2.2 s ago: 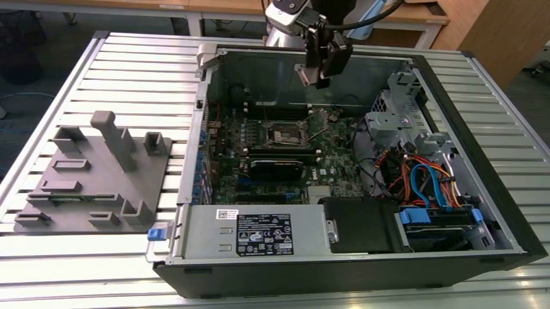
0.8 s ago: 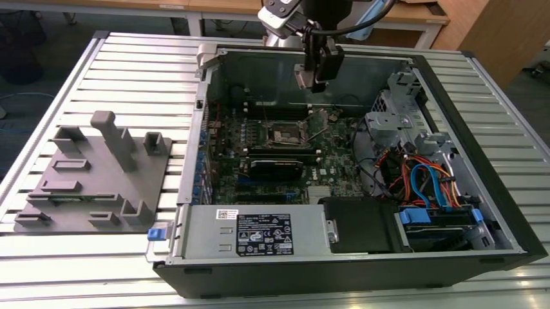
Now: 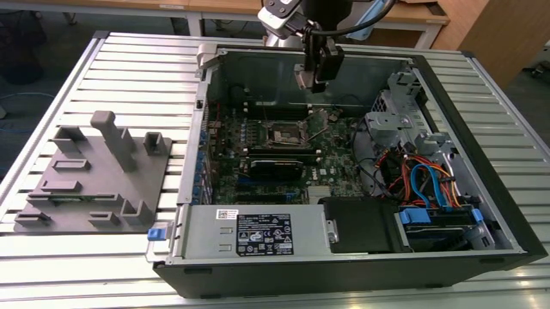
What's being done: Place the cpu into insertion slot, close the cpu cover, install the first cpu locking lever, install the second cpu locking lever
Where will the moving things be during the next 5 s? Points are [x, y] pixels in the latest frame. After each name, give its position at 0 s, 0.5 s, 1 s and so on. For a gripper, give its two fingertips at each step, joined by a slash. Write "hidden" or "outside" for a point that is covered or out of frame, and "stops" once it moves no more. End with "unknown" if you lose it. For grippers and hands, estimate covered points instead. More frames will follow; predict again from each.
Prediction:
silver CPU chip: [306, 76] [306, 77] [306, 77] [306, 77] [305, 79] [305, 79] [305, 80] [305, 80] [304, 83] [303, 87] [303, 88]
gripper: [315, 99]/[309, 82] [315, 99]/[309, 82] [315, 100]/[309, 83] [314, 101]/[309, 84] [314, 102]/[309, 85] [314, 102]/[309, 85] [314, 102]/[309, 85] [314, 103]/[309, 85] [312, 105]/[308, 88] [311, 109]/[307, 91] [310, 109]/[306, 92]

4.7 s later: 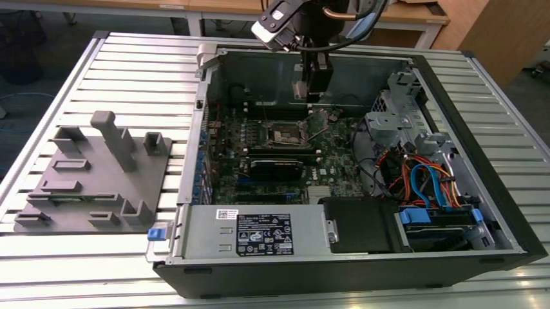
silver CPU chip: [303, 88] [303, 88] [302, 89] [302, 89] [299, 93] [297, 96] [296, 98] stops
gripper: [310, 109]/[306, 92] [310, 109]/[306, 92] [310, 109]/[306, 92] [310, 110]/[306, 93] [306, 113]/[302, 95] [304, 116]/[299, 99] [303, 119]/[298, 102] stops

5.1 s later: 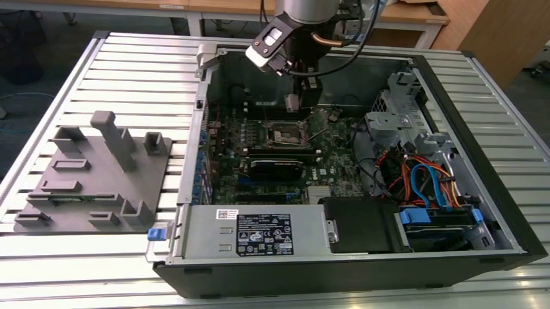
silver CPU chip: [295, 102] [294, 103] [294, 104] [293, 107] [293, 109] [292, 111] stops
gripper: [302, 121]/[298, 104] [302, 121]/[298, 104] [302, 123]/[298, 106] [301, 126]/[297, 109] [301, 128]/[297, 111] [301, 129]/[297, 112] [300, 130]/[297, 114] stops

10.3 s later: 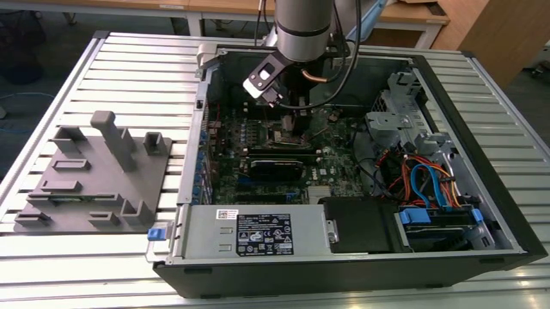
silver CPU chip: [289, 123] [289, 123] [288, 125] [286, 126] [285, 128] [283, 129] [282, 130] stops
gripper: [297, 141]/[294, 124] [297, 141]/[294, 125] [296, 143]/[293, 126] [293, 145]/[290, 128] [291, 146]/[288, 130] [290, 148]/[288, 131] stops

